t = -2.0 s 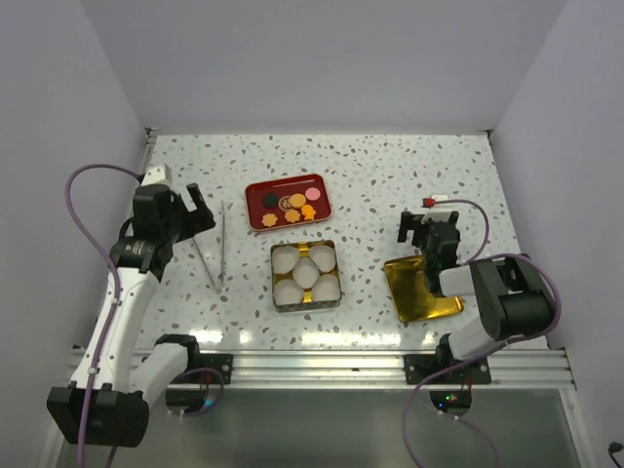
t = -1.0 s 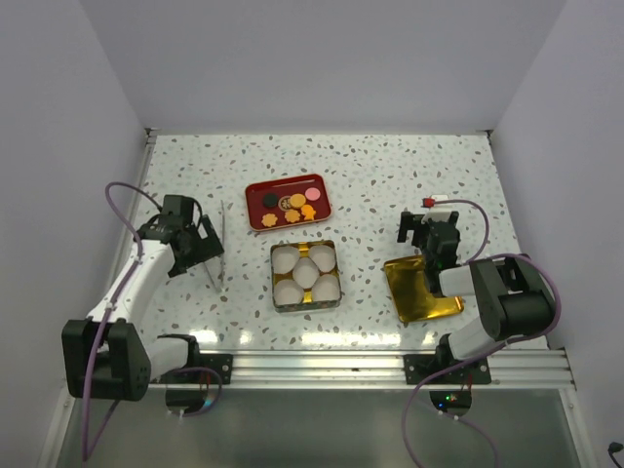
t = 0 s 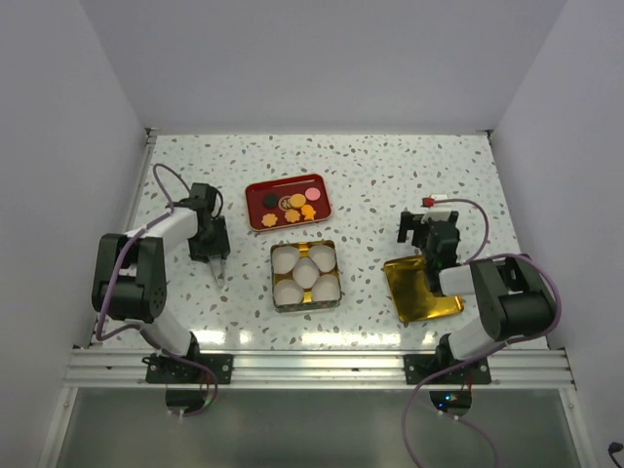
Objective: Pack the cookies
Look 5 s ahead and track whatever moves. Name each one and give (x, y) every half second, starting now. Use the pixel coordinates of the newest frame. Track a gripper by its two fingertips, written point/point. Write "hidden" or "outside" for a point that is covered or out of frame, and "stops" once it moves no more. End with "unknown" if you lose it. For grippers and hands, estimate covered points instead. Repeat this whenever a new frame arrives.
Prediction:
metal tongs: (213, 246) (210, 220) (217, 217) (228, 209) (244, 204) (253, 214) (255, 212) (260, 210) (261, 195) (269, 202) (292, 248)
black round cookie: (270, 200) (270, 200) (270, 200) (270, 200) (270, 200) (270, 200) (270, 200) (270, 199) (272, 184) (286, 181) (314, 230)
robot's left gripper: (206, 261)/(224, 257) (206, 240)/(219, 238) (211, 234)/(226, 232) (222, 222)/(236, 221) (236, 220)/(249, 219) (245, 226)/(259, 226) (245, 229)/(261, 229) (250, 226)/(265, 226) (254, 211)/(265, 211) (254, 203)/(266, 204) (278, 260)/(289, 264)
robot's right gripper: (402, 220)/(434, 219) (371, 183)/(404, 174) (351, 161)/(381, 161) (347, 198)/(371, 201) (345, 205)/(367, 217) (362, 234)/(389, 243) (363, 241)/(391, 248) stops

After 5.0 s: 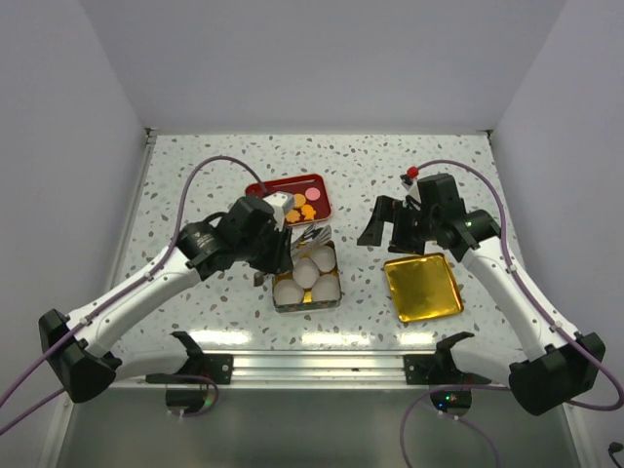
metal tongs: (293, 252) (299, 255) (301, 255) (297, 238) (281, 220) (284, 220) (287, 219) (288, 218) (289, 206) (283, 224) (281, 271)
black round cookie: (316, 234) (321, 238) (321, 259) stops
orange flower cookie: (293, 215) hidden hidden hidden (293, 215) hidden hidden hidden hidden (298, 210) (303, 256)
robot's left gripper: (280, 262)/(291, 265) (288, 265)/(299, 268) (287, 266)/(303, 271) (281, 245)/(300, 250) (266, 234)/(285, 237) (269, 234)/(287, 237) (271, 239)/(288, 242) (273, 238)/(287, 241) (278, 219)/(290, 221) (271, 221)/(284, 223) (266, 282)/(277, 286)

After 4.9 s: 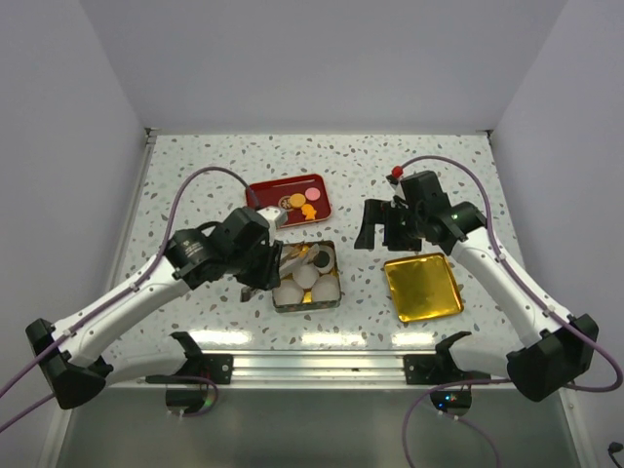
metal tongs: (281, 270) (282, 278) (283, 281) (290, 270) (304, 238) (310, 212) (306, 207) (308, 215) (304, 209) (287, 214) (262, 261)
orange flower cookie: (303, 254) (304, 263) (304, 270) stops
orange fish cookie: (308, 212) (308, 212) (308, 212) (308, 212) hidden hidden hidden hidden hidden (297, 198) (276, 242)
robot's left gripper: (267, 278)/(279, 282) (265, 293)/(277, 297) (267, 292)/(280, 295) (271, 282)/(288, 286) (287, 247)/(306, 251) (299, 223)/(318, 226) (291, 225)/(310, 226) (294, 234)/(311, 236) (296, 232)/(308, 233) (270, 218)/(284, 219) (248, 271)/(260, 273)
robot's right gripper: (356, 245)/(388, 246) (357, 248)/(388, 250) (358, 249)/(389, 251) (358, 249)/(389, 251) (358, 250)/(389, 252) (359, 256)/(391, 257) (360, 260)/(392, 261) (360, 260)/(392, 261) (360, 260)/(392, 261) (359, 258)/(391, 259) (355, 255)/(386, 258)

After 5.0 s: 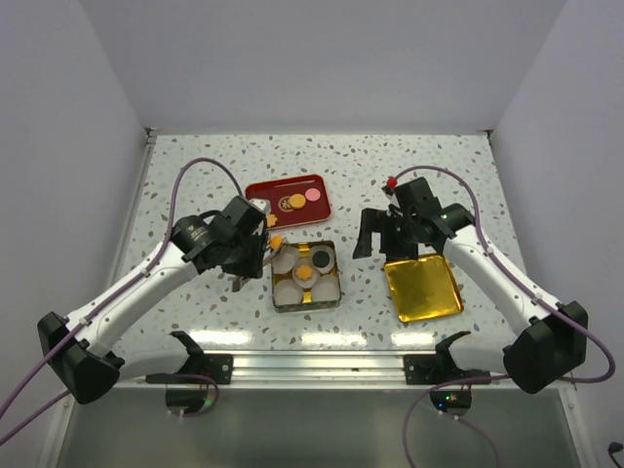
metal tongs: (261, 261) (265, 271) (260, 272) (261, 257) (267, 231) (269, 222) (267, 218) (265, 217) (264, 216) (265, 205) (283, 231)
orange fish cookie: (276, 243) (283, 248) (287, 262) stops
orange flower cookie: (269, 220) hidden (269, 220) (269, 220) hidden hidden hidden hidden hidden (277, 185) (302, 215)
robot's left gripper: (248, 271)/(260, 273) (253, 280)/(265, 283) (253, 282)/(262, 284) (257, 263)/(265, 264) (251, 244)/(265, 246) (251, 237)/(270, 240) (249, 235)/(268, 238) (251, 235)/(268, 237) (252, 236)/(264, 237) (254, 211)/(266, 212) (264, 241)/(275, 245)
robot's right gripper: (355, 255)/(386, 258) (352, 255)/(382, 260) (352, 260)/(383, 265) (356, 265)/(387, 269) (359, 271)/(389, 274) (359, 274)/(390, 277) (359, 274)/(390, 276) (359, 274)/(390, 276) (359, 275)/(389, 278) (356, 268)/(386, 270) (357, 235)/(388, 241)

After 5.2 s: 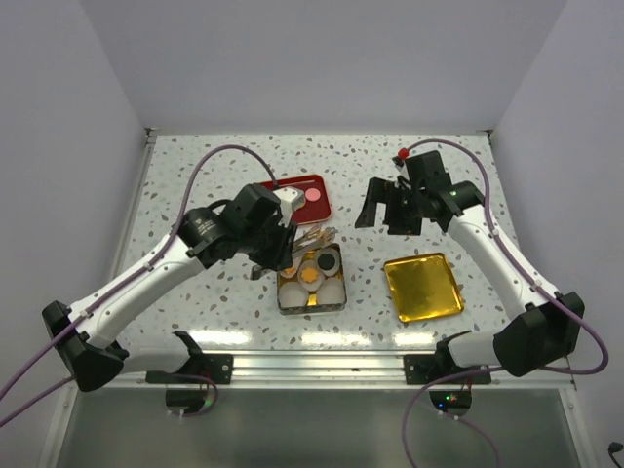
metal tongs: (294, 250) (298, 280) (301, 292) (303, 292) (303, 289) (300, 280) (294, 239) (295, 212) (304, 202) stops
orange flower cookie: (319, 235) (326, 267) (331, 281) stops
robot's left gripper: (280, 258)/(291, 263) (284, 289)/(294, 295) (289, 301)/(299, 307) (290, 298)/(300, 304) (288, 296)/(300, 304) (284, 294)/(298, 302) (273, 244)/(290, 250) (274, 216)/(292, 221) (289, 205)/(305, 211) stops
robot's right gripper: (357, 225)/(388, 231) (361, 238)/(392, 244) (363, 244)/(393, 250) (366, 244)/(396, 250) (366, 244)/(396, 251) (368, 249)/(399, 255) (370, 251)/(401, 257) (370, 256)/(401, 262) stops

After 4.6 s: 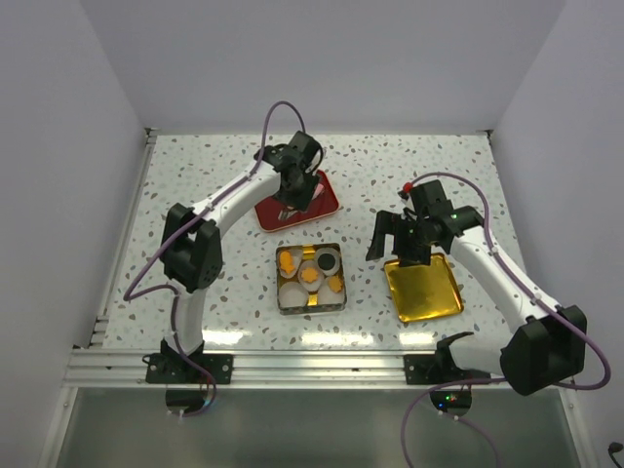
metal tongs: (301, 200) (301, 201) (301, 203) (289, 194) (270, 239) (260, 277) (259, 298) (254, 307) (254, 307) (258, 299) (255, 279)
pink round cookie: (316, 190) (315, 190) (315, 190) (305, 178) (293, 222) (288, 260) (290, 281) (285, 288) (288, 289) (299, 290) (306, 290)
robot's left gripper: (288, 205)/(302, 211) (290, 209)/(302, 214) (290, 208)/(300, 212) (275, 187)/(286, 191) (248, 250)/(258, 254) (248, 289)/(258, 292) (244, 308)/(254, 312) (239, 318)/(249, 322) (239, 318)/(251, 322) (243, 307)/(255, 312) (242, 292)/(253, 296)
robot's right gripper: (368, 258)/(399, 264) (368, 258)/(399, 264) (368, 257)/(398, 263) (367, 248)/(397, 254) (366, 243)/(397, 249) (366, 244)/(397, 251) (367, 251)/(398, 258) (368, 255)/(398, 262) stops

